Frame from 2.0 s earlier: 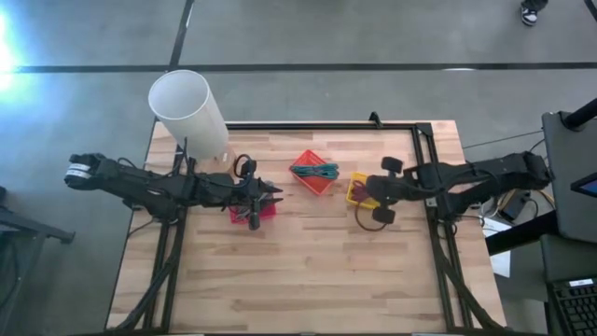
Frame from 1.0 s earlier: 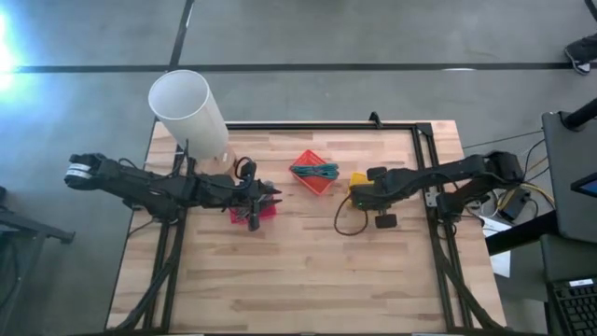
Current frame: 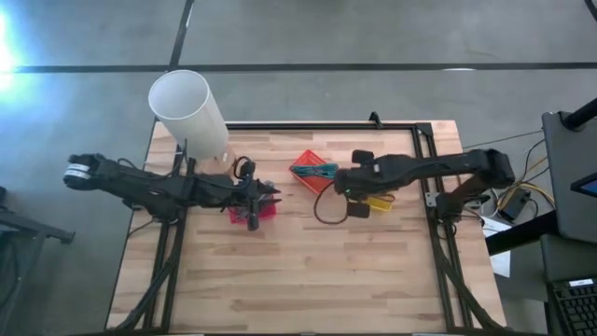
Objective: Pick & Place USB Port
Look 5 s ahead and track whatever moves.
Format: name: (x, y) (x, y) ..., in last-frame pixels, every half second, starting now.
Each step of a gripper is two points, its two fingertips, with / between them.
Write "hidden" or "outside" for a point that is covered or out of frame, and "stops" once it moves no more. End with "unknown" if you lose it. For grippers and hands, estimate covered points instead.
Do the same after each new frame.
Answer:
robot's left gripper: (280, 190)/(281, 198) (258, 177)/(260, 184) (246, 180)/(248, 187) (237, 180)/(238, 187) (230, 181)/(231, 188) (231, 184)/(232, 191) (233, 187)/(234, 193) stops
robot's right gripper: (350, 188)/(350, 183) (340, 199)/(340, 196) (358, 187)/(358, 184) (372, 187)/(372, 184) (379, 188)/(379, 185) stops

